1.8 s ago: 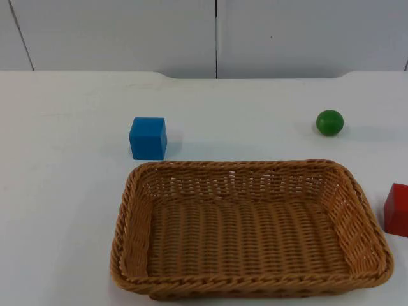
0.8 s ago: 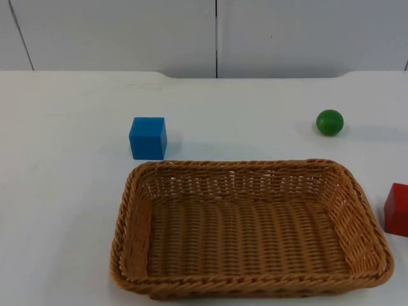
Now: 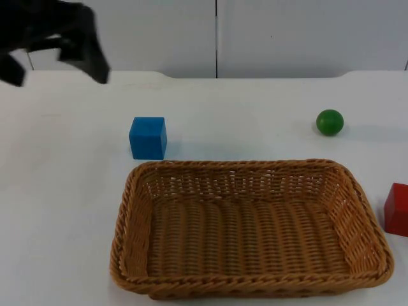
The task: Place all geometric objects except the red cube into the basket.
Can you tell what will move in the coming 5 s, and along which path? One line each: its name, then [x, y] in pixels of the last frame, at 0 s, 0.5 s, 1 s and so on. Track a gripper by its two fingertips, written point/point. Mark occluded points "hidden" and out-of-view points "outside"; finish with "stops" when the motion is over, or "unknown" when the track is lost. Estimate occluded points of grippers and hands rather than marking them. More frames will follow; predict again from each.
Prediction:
blue cube: [148, 138] [148, 138] [148, 138] [150, 140] [135, 48] [150, 73] [174, 134] [188, 192] [190, 229] [188, 226] [188, 226]
robot's left gripper: [27, 83]/[93, 81] [123, 100]/[176, 100] [130, 136]/[178, 137] [140, 143]/[166, 144] [128, 51]/[158, 52] [116, 49]/[150, 55] [167, 151]/[197, 167] [181, 179]/[210, 194] [177, 218]/[212, 236] [172, 153]/[227, 177] [66, 103]/[127, 115]

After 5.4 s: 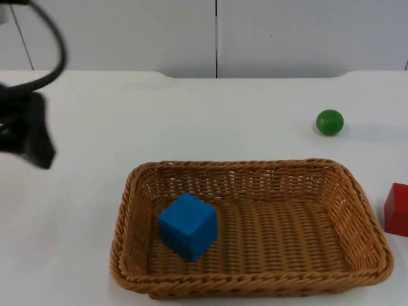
green ball: [330, 122] [330, 122] [330, 122] [330, 122] [330, 122] [330, 122] [340, 123] [365, 124] [390, 125] [375, 143] [323, 192]
robot's left gripper: outside/[24, 165] outside outside outside outside outside outside outside outside outside outside
robot's right gripper: outside outside outside outside [334, 108]/[380, 97] [305, 118]/[346, 109] [316, 122]/[334, 118] [349, 50]/[373, 46] [402, 51]/outside [329, 155]/[353, 143] [287, 180]/[309, 167]

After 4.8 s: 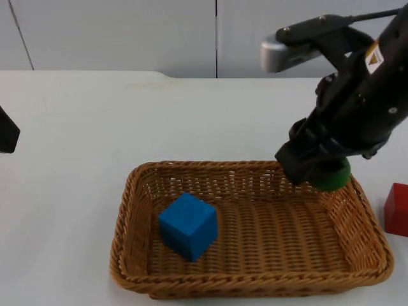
green ball: [329, 170] [315, 224] [310, 243] [309, 243] stops
robot's right gripper: [294, 174]/[317, 160] [284, 224]/[305, 210] [276, 222]/[309, 200] [317, 26]/[361, 11] outside outside outside outside outside outside outside

